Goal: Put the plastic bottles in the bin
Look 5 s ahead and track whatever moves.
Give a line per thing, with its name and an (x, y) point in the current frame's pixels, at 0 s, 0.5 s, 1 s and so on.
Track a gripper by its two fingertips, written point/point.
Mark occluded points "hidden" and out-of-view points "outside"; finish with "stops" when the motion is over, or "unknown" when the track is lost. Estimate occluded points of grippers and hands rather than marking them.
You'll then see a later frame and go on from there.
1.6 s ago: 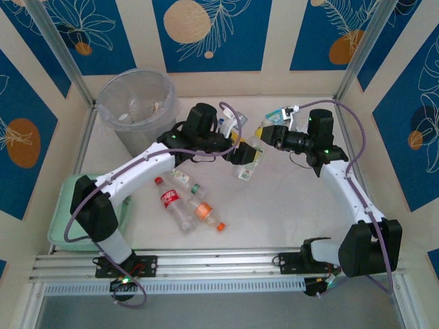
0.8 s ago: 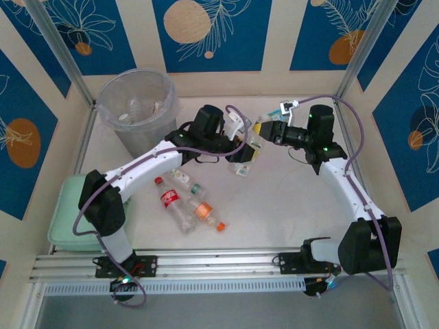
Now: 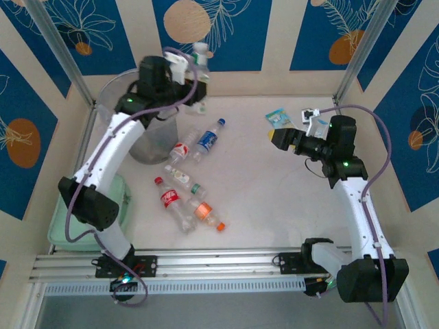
clear bottle with white label: (198, 80) (171, 93) (145, 109) (145, 126) (146, 127) (147, 127) (148, 127) (148, 127) (148, 127) hidden hidden
Pepsi bottle with blue cap: (209, 141) (209, 141) (209, 141) (209, 141) (209, 141) (211, 141) (214, 143) (216, 143) (221, 146) (231, 150) (237, 152)
robot's left gripper: (198, 82)/(207, 85) (132, 68)/(143, 68) (145, 111)/(155, 111) (138, 107)/(161, 108) (150, 114)/(155, 114) (152, 115)/(160, 115) (126, 87)/(153, 89) (122, 83)/(149, 85) (129, 88)/(154, 87) (187, 94)/(205, 93) (196, 112)/(215, 111)
robot's right gripper: (272, 130)/(285, 134) (270, 135)/(284, 140) (269, 138)/(283, 144) (264, 141)/(278, 147) (262, 142)/(276, 148) (251, 151)/(266, 156) (213, 209)/(226, 200) (205, 223)/(219, 210) (218, 209)/(227, 201) (236, 154)/(243, 152) (232, 158)/(249, 158)

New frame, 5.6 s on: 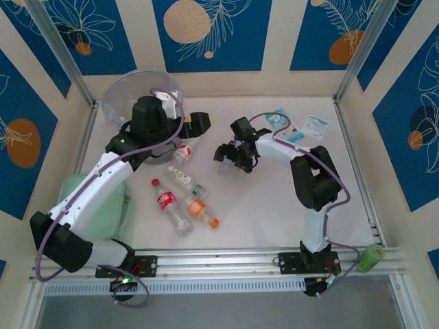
Pepsi bottle with blue cap: (232, 151) (250, 149) (239, 134) (223, 138) (199, 126) (170, 105) (141, 84) (148, 99) (155, 117) stops
robot's left gripper: (189, 117)/(209, 116) (190, 119)/(210, 117) (197, 118)/(216, 114) (203, 119)/(221, 114) (209, 117)/(219, 114) (180, 79)/(190, 77) (113, 47)/(127, 45) (143, 73)/(154, 72) (155, 101)/(165, 101) (150, 92)/(169, 91) (137, 83)/(162, 83)
robot's right gripper: (221, 159)/(241, 167) (241, 162)/(251, 168) (235, 153)/(243, 155) (223, 164)/(229, 162) (220, 161)/(226, 159) (228, 151)/(245, 148) (235, 153)/(252, 151) (234, 157)/(251, 156) (228, 158)/(246, 155) (229, 160)/(249, 158) (208, 213)/(221, 201)

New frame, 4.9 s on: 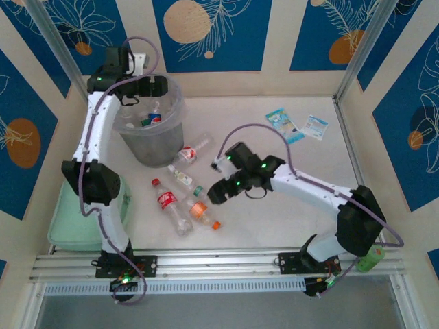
bottle with orange label and cap: (201, 212) (200, 212) (206, 190) (215, 160) (223, 129) (221, 126) (218, 124) (183, 99) (148, 81) (154, 118) (152, 123)
robot's left gripper: (142, 84)/(166, 84) (134, 92)/(159, 92) (139, 101)/(161, 100) (156, 99)/(176, 96) (205, 99)/(220, 98) (214, 105)/(225, 104) (216, 105)/(224, 104) (187, 76)/(196, 74) (136, 57)/(147, 53) (149, 103)/(160, 101) (148, 102)/(164, 101)
robot's right gripper: (212, 194)/(227, 185) (204, 226)/(218, 211) (206, 219)/(215, 210) (220, 179)/(231, 173) (223, 141)/(233, 139) (218, 139)/(227, 137) (217, 140)/(226, 138) (232, 137)/(252, 135) (245, 147)/(265, 148) (243, 147)/(264, 148) (238, 157)/(259, 157)

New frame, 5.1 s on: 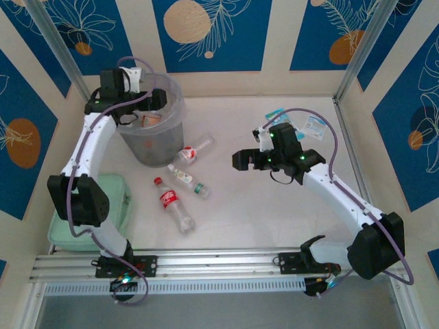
Pepsi bottle with blue cap: (154, 116) (154, 116) (154, 116) (154, 116) (154, 116) (154, 116) (154, 116) (154, 116) (148, 120) stops
bottle with orange label and cap: (152, 123) (152, 123) (152, 123) (151, 129) (150, 132) (150, 132) (150, 132) (150, 132) (155, 129) (157, 128) (160, 123)
Coca-Cola bottle with red cap: (174, 206) (174, 206) (174, 206) (173, 205) (166, 198) (139, 155) (124, 86) (136, 89) (143, 105) (145, 108) (149, 111)
robot's left gripper: (143, 95)/(165, 95) (127, 97)/(157, 100) (151, 195)/(171, 183) (164, 202)/(178, 191) (155, 191)/(165, 184) (103, 150)/(117, 144) (103, 71)/(119, 70) (135, 79)/(147, 80) (134, 92)/(155, 94) (143, 91)/(148, 91) (151, 98)/(153, 98)
robot's right gripper: (237, 157)/(258, 157) (239, 149)/(261, 148) (244, 140)/(266, 143) (256, 142)/(278, 146) (255, 144)/(277, 149) (255, 145)/(277, 150) (255, 144)/(277, 148) (259, 146)/(281, 151) (257, 149)/(279, 154) (250, 152)/(272, 156) (225, 169)/(246, 162)

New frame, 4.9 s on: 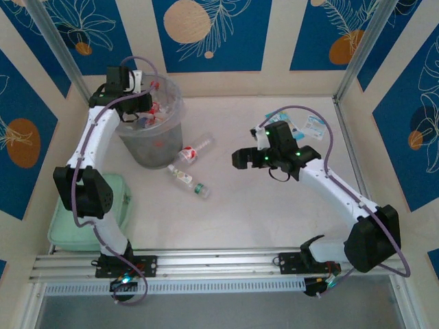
bottle with orange label and cap: (160, 123) (160, 121) (160, 120) (160, 120) (160, 120) hidden hidden hidden hidden (164, 117) (173, 112)
Coca-Cola bottle with red cap: (149, 111) (148, 111) (148, 110) (149, 109) (151, 109) (151, 109) (151, 109) (149, 108) (148, 108) (147, 107) (158, 102)
clear bottle with green band: (189, 181) (189, 181) (188, 181) (193, 171) (206, 145) (210, 133) (209, 128) (178, 116) (147, 103) (129, 97) (139, 99)
robot's left gripper: (149, 100)/(151, 100) (145, 95)/(157, 93) (118, 89)/(146, 87) (138, 125)/(156, 116) (153, 116)/(166, 106) (185, 121)/(200, 113) (199, 119)/(207, 116) (155, 70)/(165, 67) (108, 63)/(122, 60) (122, 83)/(134, 82) (136, 84)/(147, 83)
robot's right gripper: (237, 157)/(260, 155) (207, 190)/(223, 176) (194, 196)/(206, 182) (198, 191)/(204, 184) (211, 167)/(218, 162) (213, 147)/(219, 143) (211, 143)/(218, 139) (216, 143)/(236, 133) (227, 152)/(248, 142) (229, 155)/(250, 146) (229, 155)/(251, 147)

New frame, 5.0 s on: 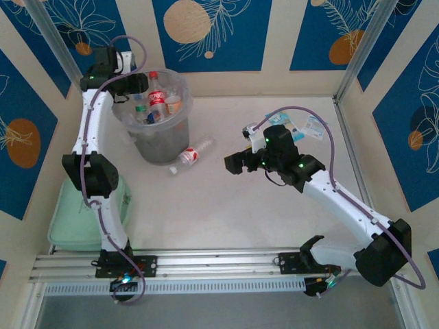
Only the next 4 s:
red-labelled bottle with white cap: (193, 154) (193, 155) (193, 155) (193, 155) (195, 154) (200, 153) (205, 155) (211, 155) (240, 146)
robot's left gripper: (136, 83)/(148, 83) (137, 86)/(156, 85) (137, 90)/(149, 90) (129, 87)/(148, 86) (115, 86)/(138, 84) (157, 93)/(176, 93) (166, 103)/(186, 102) (163, 108)/(183, 107) (176, 100)/(195, 96)
robot's right gripper: (229, 155)/(251, 147) (234, 149)/(254, 152) (204, 160)/(219, 167) (192, 153)/(206, 162) (196, 153)/(201, 157) (225, 155)/(229, 156) (199, 157)/(220, 158) (205, 160)/(217, 161) (235, 156)/(245, 158)

